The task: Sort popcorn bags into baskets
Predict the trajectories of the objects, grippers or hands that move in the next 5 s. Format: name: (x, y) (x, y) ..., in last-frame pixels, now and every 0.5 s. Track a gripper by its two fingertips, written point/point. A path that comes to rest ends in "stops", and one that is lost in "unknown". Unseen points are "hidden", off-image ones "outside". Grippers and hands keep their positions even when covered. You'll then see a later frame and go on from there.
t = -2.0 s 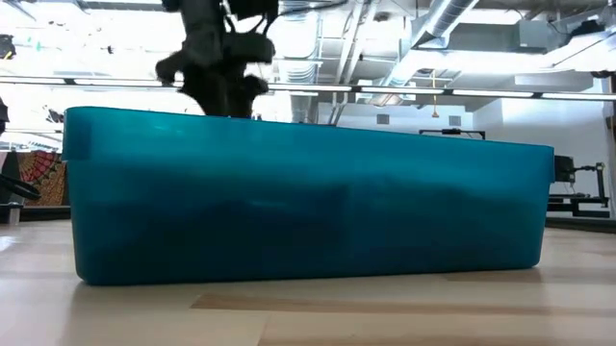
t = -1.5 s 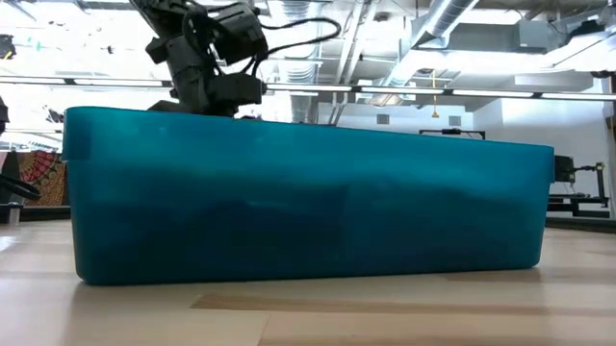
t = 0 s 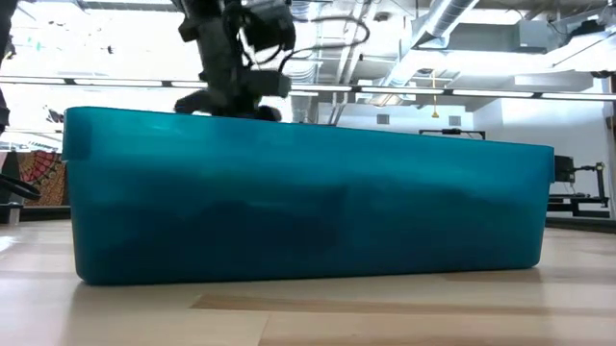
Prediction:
red popcorn bag: hidden hidden hidden hidden hidden hidden (263, 51) (253, 61) (255, 111) (256, 153) (257, 156)
robot's left gripper: (262, 162)/(262, 162) (272, 148)/(270, 148) (268, 178)/(253, 179) (259, 213)/(244, 216) (249, 210)/(249, 210) (278, 125)/(278, 125) (289, 53)/(288, 53) (288, 59)/(286, 59) (296, 94)/(294, 95) (310, 89)/(287, 92) (315, 72)/(304, 70)

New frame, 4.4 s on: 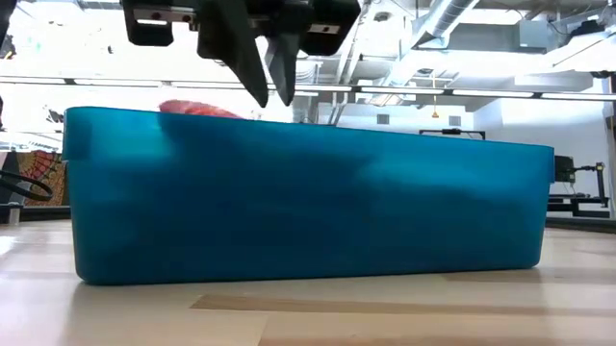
robot's left gripper: (306, 92)/(290, 94) (322, 80)/(306, 80) (303, 55)/(303, 49) (307, 59)/(311, 52) (295, 81)/(300, 76) (291, 141)/(310, 132) (294, 186)/(320, 179) (284, 224)/(310, 220) (312, 221)/(313, 220) (348, 166)/(348, 166) (352, 105)/(352, 105)
robot's right gripper: outside outside (395, 130)/(395, 130) (394, 209)/(394, 209) (350, 193)/(350, 193) (412, 120)/(412, 121) (433, 89)/(434, 90) (439, 93)/(439, 94) (441, 88)/(441, 89) (451, 77)/(451, 78) (461, 75)/(461, 76)

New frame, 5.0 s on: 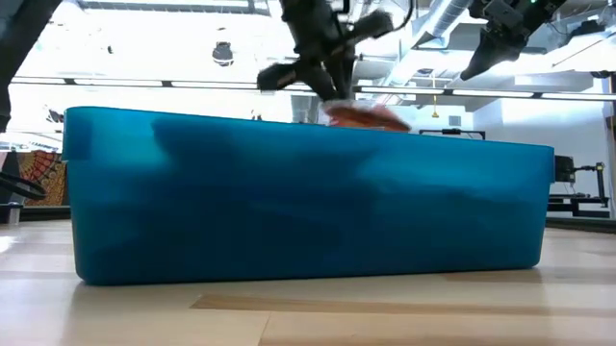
red popcorn bag: (364, 121) (386, 86) (410, 123) (433, 161) stops
robot's left gripper: (352, 105)/(352, 105) (362, 70)/(363, 69) (372, 100)/(375, 99) (360, 124)/(389, 111) outside outside outside outside outside outside outside
robot's right gripper: (461, 75)/(461, 76) (466, 80)/(466, 81) (476, 86)/(476, 87) (478, 86)/(478, 86) (475, 42)/(475, 44) outside outside (465, 7)/(464, 11) (454, 46)/(453, 51) outside (483, 32)/(481, 37)

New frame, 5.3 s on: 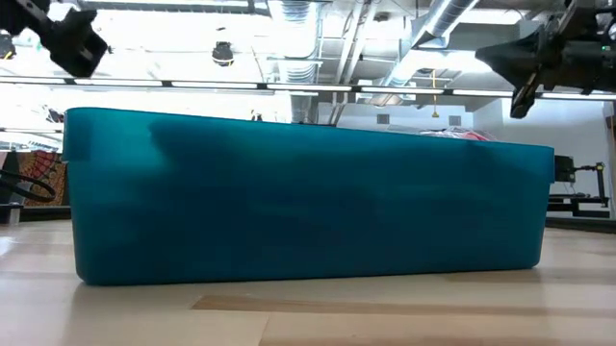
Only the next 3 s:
robot's left gripper: (110, 3)/outside (106, 35)/outside (114, 59)/(56, 12) stops
robot's right gripper: (477, 53)/(475, 57) (473, 68)/(472, 72) (470, 101)/(470, 105) stops

